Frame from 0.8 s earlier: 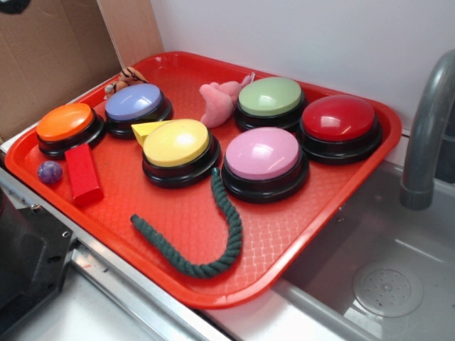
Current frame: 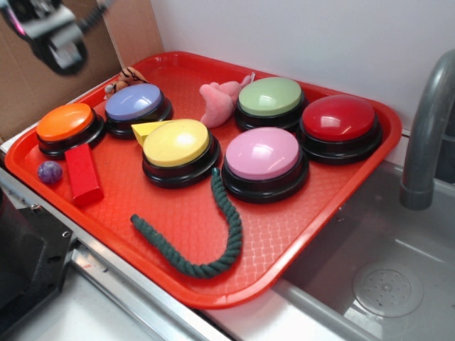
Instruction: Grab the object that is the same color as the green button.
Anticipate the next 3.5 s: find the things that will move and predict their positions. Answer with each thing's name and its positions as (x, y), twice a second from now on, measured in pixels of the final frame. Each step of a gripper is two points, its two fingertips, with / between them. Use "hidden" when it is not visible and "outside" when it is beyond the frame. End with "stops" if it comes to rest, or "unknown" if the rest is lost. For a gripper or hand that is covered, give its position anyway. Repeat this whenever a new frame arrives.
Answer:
dark green rope: (218, 266) (218, 266) (218, 266) (218, 266) (215, 266) (191, 249) (160, 189) (129, 128)
robot's right gripper: (51, 48)/(79, 73) (139, 145)/(184, 180) (185, 199)/(238, 230) (211, 225)/(264, 251) (222, 230)/(261, 246) (230, 235)/(250, 243) (218, 218)/(232, 226) (167, 82)/(180, 89)

